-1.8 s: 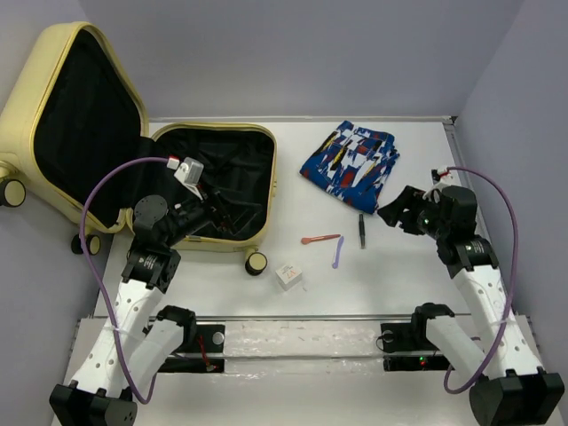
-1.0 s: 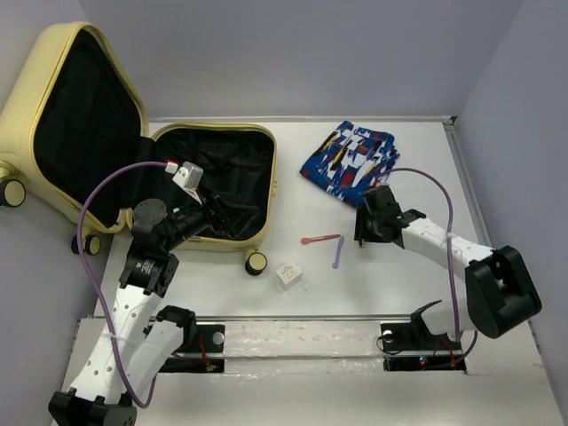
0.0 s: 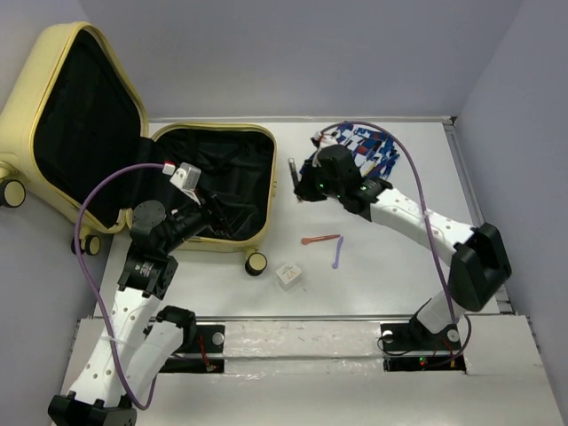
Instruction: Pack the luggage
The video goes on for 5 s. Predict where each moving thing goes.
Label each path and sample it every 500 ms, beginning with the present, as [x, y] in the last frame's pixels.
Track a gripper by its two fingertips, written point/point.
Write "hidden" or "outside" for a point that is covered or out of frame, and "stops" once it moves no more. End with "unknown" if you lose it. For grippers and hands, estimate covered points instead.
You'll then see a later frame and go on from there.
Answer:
black makeup pen: [295, 180] hidden hidden [211, 198] [211, 198] [211, 198] [211, 198] [211, 198] [211, 198] [211, 198] hidden
small white box: [288, 276] [288, 276] hidden hidden hidden [253, 179] [248, 178] stops
pink makeup brush: [319, 239] [319, 239] hidden hidden hidden [319, 239] [319, 239] hidden hidden [220, 198] [214, 205]
robot's left gripper: [240, 196]/[256, 206] [237, 196]/[252, 204] [232, 194]/[250, 202] [232, 194]/[250, 202] [230, 194]/[248, 201] [252, 199]/[266, 204] [316, 221]/[333, 230] [320, 230]/[331, 239] [321, 228]/[321, 229] [234, 141]/[239, 140] [219, 179]/[243, 169]
robot's right gripper: [297, 191]/[298, 191] [260, 202]/[280, 197] [274, 275]/[296, 260] [283, 267]/[298, 256] [234, 181]/[257, 172] [316, 210]/[336, 208] [350, 245]/[367, 246] [349, 250]/[365, 251] [347, 256]/[361, 258] [334, 251]/[349, 251] [332, 250]/[333, 250]

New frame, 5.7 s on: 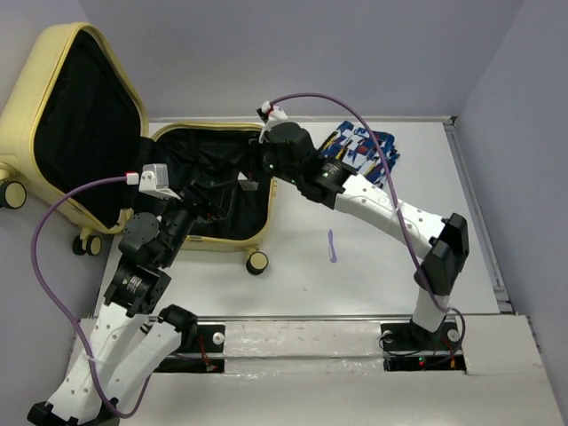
blue patterned folded cloth: [352, 165] [352, 165] [352, 165] [352, 165] [352, 165] [354, 169] [362, 186] [367, 199] [367, 198] [364, 195] [361, 190]
purple eyebrow razor: [332, 246] [332, 246] hidden [265, 160] [212, 179] stops
robot's left gripper: [210, 182]/[234, 180] [218, 184]/[241, 186] [219, 185]/[243, 187] [216, 183]/[240, 185] [215, 183]/[239, 185] [238, 187]/[259, 190] [305, 220]/[328, 223] [309, 217]/[334, 213] [312, 204]/[333, 197] [323, 203]/[328, 201] [325, 202]/[328, 201]
robot's right gripper: [240, 163]/[240, 163] [323, 248]/[337, 245] [324, 251]/[326, 250] [298, 201]/[300, 201] [311, 183]/[334, 186] [365, 205]/[371, 208] [380, 234]/[382, 236] [379, 217]/[399, 233] [397, 202]/[415, 220] [384, 182]/[389, 191] [381, 180]/[383, 185]

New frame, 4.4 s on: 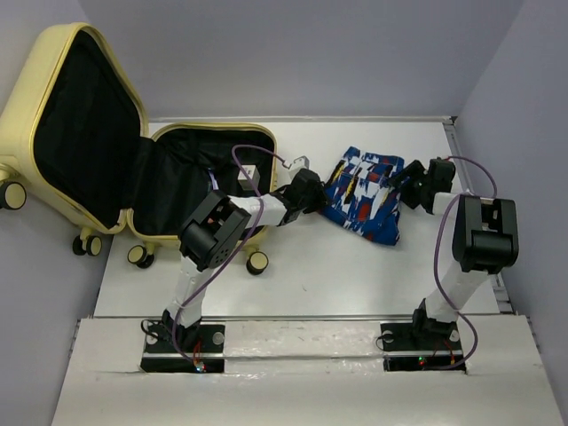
yellow suitcase: [135, 151] [135, 151] [135, 151] [135, 151] [135, 151] [135, 151] [135, 151] [136, 150] [174, 160] [222, 173] [258, 185]
blue patterned folded cloth: [365, 195] [362, 195] [344, 172] [240, 180] [219, 189] [218, 193] [218, 193] [218, 193] [223, 190] hidden hidden
robot's left gripper: [321, 203]/[330, 200] [324, 203]/[327, 202] [315, 162]/[317, 161] [169, 142]/[189, 125] [111, 173]/[140, 153] [71, 242]/[95, 211] [54, 223]/[77, 196] [65, 201]/[65, 201] [154, 190]/[154, 190] [243, 193]/[276, 204] [195, 119]/[229, 108]
robot's right gripper: [385, 181]/[395, 194] [382, 184]/[383, 188] [359, 146]/[361, 149] [249, 135]/[255, 140] [223, 162]/[242, 165] [260, 148]/[262, 147] [258, 183]/[276, 174] [262, 199]/[280, 195] [271, 194]/[272, 194] [277, 191]/[278, 191] [332, 182]/[354, 185]

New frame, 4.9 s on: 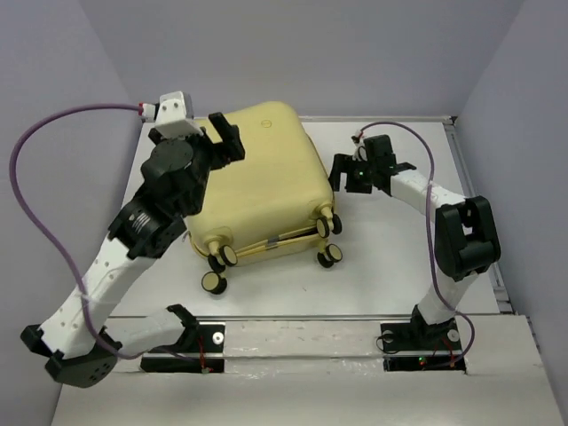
robot's left gripper: [202, 134]/[239, 126] [184, 81]/[208, 68] [209, 112]/[222, 99] [201, 135]/[215, 122] [183, 186]/[198, 169] [194, 178]/[214, 164] [182, 107]/[206, 92] [181, 148]/[199, 134] [170, 157]/[187, 139] [202, 145]/[219, 141] [231, 240]/[233, 239]
robot's right gripper: [324, 187]/[344, 189] [332, 171]/[332, 171] [303, 273]/[303, 273] [322, 227]/[322, 227] [310, 144]/[330, 146] [295, 135]/[307, 132] [336, 222]/[336, 222] [323, 202]/[323, 202] [320, 183]/[328, 182] [317, 234]/[323, 229] [304, 235]/[309, 227]

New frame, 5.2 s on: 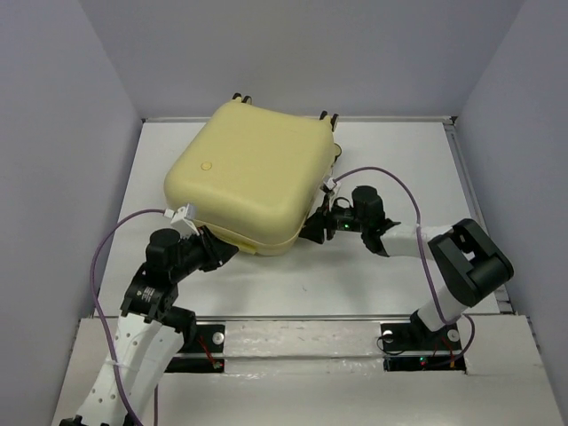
yellow suitcase: [254, 177] [251, 175] [257, 169] [264, 162] [265, 161] [265, 161] [265, 161] [263, 160] [266, 159] [270, 157] [271, 157]
robot's left gripper: [234, 248]/[237, 247] [242, 249]/[246, 247] [264, 245]/[272, 243] [279, 228]/[288, 226] [261, 187]/[273, 186] [251, 225]/[266, 222] [263, 221]/[275, 219] [267, 223]/[279, 221] [276, 219]/[288, 217] [289, 207]/[301, 206] [193, 130]/[219, 119]
robot's right gripper: [296, 233]/[301, 225] [293, 234]/[293, 234] [288, 247]/[288, 247] [252, 294]/[252, 294] [277, 279]/[277, 279] [310, 243]/[323, 236] [311, 223]/[321, 216] [306, 218]/[307, 217] [303, 229]/[303, 229] [260, 255]/[260, 255] [325, 227]/[330, 226]

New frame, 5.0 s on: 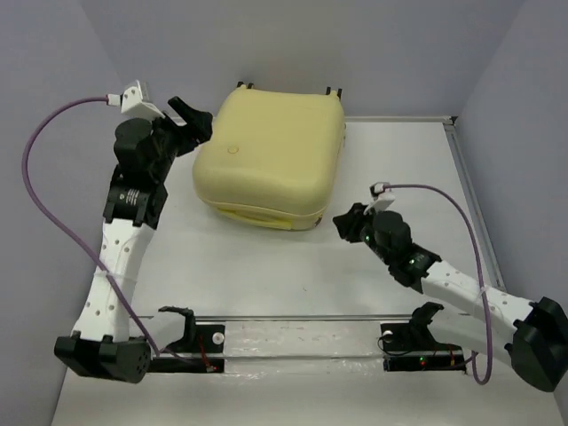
yellow suitcase: [271, 157] [271, 157] [276, 159] [265, 170] [250, 180] [250, 180] [250, 180] [250, 180] [247, 176] [244, 167] [246, 156]
robot's left gripper: [187, 128]/[213, 116] [177, 164]/[190, 146] [201, 177]/[213, 158] [192, 218]/[204, 198] [193, 147]/[209, 131] [182, 186]/[202, 174] [219, 221]/[225, 220] [261, 246]/[268, 246] [273, 229]/[281, 228] [289, 218]/[297, 217] [258, 217]/[267, 215]
robot's right gripper: [330, 220]/[336, 219] [340, 176]/[344, 177] [336, 174]/[340, 175] [332, 178]/[346, 179] [319, 159]/[338, 160] [334, 223]/[336, 222] [314, 242]/[320, 235] [309, 236]/[314, 229] [308, 233]/[308, 233] [278, 252]/[278, 252] [302, 248]/[303, 248]

